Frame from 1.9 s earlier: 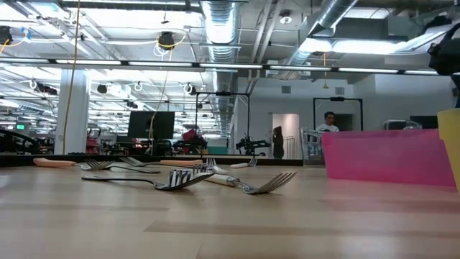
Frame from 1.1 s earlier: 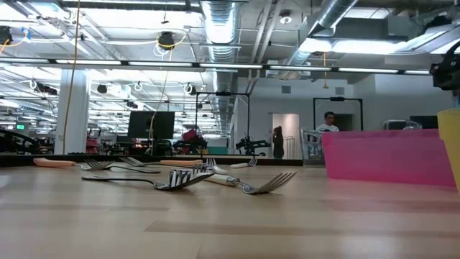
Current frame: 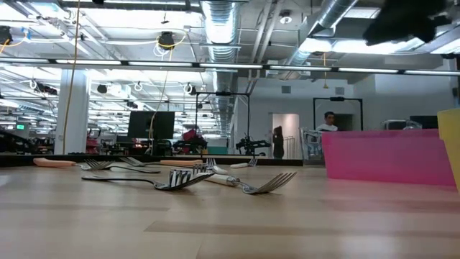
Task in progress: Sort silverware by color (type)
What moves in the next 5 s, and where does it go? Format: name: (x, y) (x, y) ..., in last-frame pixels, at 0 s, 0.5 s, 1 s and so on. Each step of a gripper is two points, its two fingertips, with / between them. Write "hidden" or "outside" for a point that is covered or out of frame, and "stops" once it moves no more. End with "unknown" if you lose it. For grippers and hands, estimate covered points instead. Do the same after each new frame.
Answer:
white-handled fork: (246, 183) (246, 183) (246, 183) (246, 183) (246, 183) (246, 183) (248, 182) (248, 176) (241, 170) (245, 171) (247, 172)
silver metal fork: (182, 176) (182, 176) (182, 176) (182, 176) (182, 176) (156, 176) stops
robot's left gripper: outside (189, 67)/(192, 62) (212, 119)/(204, 116) (228, 116)/(207, 121) (242, 138)/(217, 142) (225, 182)/(200, 188) (209, 195)/(205, 196) (222, 171)/(220, 171) (239, 109)/(239, 109) (244, 156)/(242, 157) (243, 170)/(244, 176)
robot's right gripper: (362, 39)/(365, 46) (338, 48)/(342, 52) (333, 68)/(339, 73) (331, 78)/(337, 81) (334, 79)/(339, 82) (335, 79)/(339, 83) (334, 79)/(339, 83) (329, 75)/(335, 79) (323, 70)/(330, 75) stops

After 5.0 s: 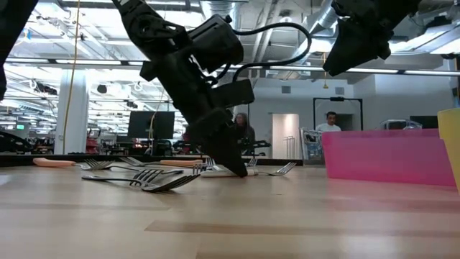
white-handled fork: (247, 172) (248, 172) (248, 158) (244, 120) (220, 40) (212, 34) (206, 31) (206, 28) (206, 30) (206, 31) (206, 35)
robot's left gripper: (243, 170)/(244, 176) (234, 185)/(235, 186) (234, 167)/(234, 167) (240, 117)/(241, 117) (224, 37)/(225, 36) (212, 32)/(212, 32) (209, 22)/(210, 22) (209, 23)/(210, 22) (209, 24)/(210, 23) (208, 30)/(209, 29) (207, 33)/(208, 32)
robot's right gripper: (323, 70)/(329, 74) (322, 69)/(329, 74) (322, 66)/(328, 71) (330, 24)/(335, 34) (333, 18)/(340, 29) (269, 42)/(281, 50) outside/(236, 16) outside/(238, 15) (229, 1)/(238, 18) outside/(239, 14) (204, 7)/(215, 21)

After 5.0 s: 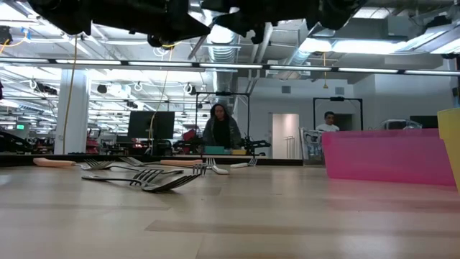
white-handled fork: (206, 35) (205, 34) (211, 37) (231, 53) (301, 75) (345, 106) hidden hidden hidden hidden hidden
robot's left gripper: (207, 33)/(208, 32) (205, 33)/(206, 33) (205, 32)/(206, 32) (207, 37)/(209, 36) (212, 56)/(215, 54) (215, 58)/(217, 54) (216, 59)/(217, 54) (214, 65)/(215, 61) (190, 73)/(191, 68) (179, 77)/(175, 73) (147, 118)/(142, 113)
robot's right gripper: (204, 7)/(215, 21) (216, 6)/(226, 17) (217, 20)/(217, 21) (225, 26)/(225, 27) (296, 57)/(296, 57) (338, 112)/(338, 112) (349, 143)/(349, 143) (336, 140)/(345, 139) (321, 93)/(328, 97) (322, 43)/(325, 53) (320, 36)/(321, 47)

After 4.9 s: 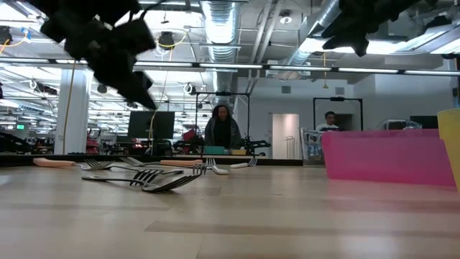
robot's left gripper: (153, 110)/(147, 105) (111, 114)/(98, 106) (33, 141)/(19, 133) outside outside outside outside outside outside outside outside
robot's right gripper: (321, 36)/(322, 47) (316, 43)/(315, 54) (311, 56)/(311, 66) stops

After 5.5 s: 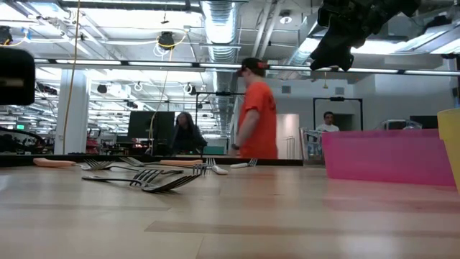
orange-handled fork: hidden (3, 17) (96, 37) (128, 28) (140, 28) (148, 32) (150, 27) (151, 22) (149, 13) (153, 21) (157, 29)
robot's left gripper: outside (2, 15)/outside (134, 9)/(131, 6) outside outside outside outside outside outside outside outside
robot's right gripper: (310, 57)/(310, 67) (307, 54)/(307, 65) (267, 37)/(268, 47) (230, 12)/(230, 21) outside outside/(219, 3) outside/(222, 9) (221, 10)/(222, 21) outside outside/(220, 8) outside

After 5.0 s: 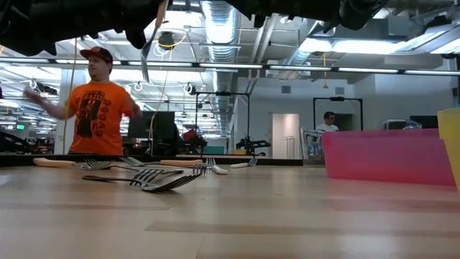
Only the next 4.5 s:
orange-handled fork: (157, 29) (166, 30) (170, 34) (170, 35) (180, 38) (207, 42) (234, 46) (313, 73) (392, 101) (394, 126)
robot's left gripper: outside outside (185, 5)/(185, 2) (185, 6)/(185, 3) (186, 9)/(185, 5) (187, 22)/(185, 12) (187, 36)/(187, 25) (187, 41)/(187, 28) (187, 45)/(187, 32) (187, 45)/(187, 32)
robot's right gripper: outside outside outside outside outside (187, 12)/(190, 17) (224, 33)/(227, 38) (305, 43)/(308, 48) (358, 97)/(361, 99) (369, 132)/(373, 135)

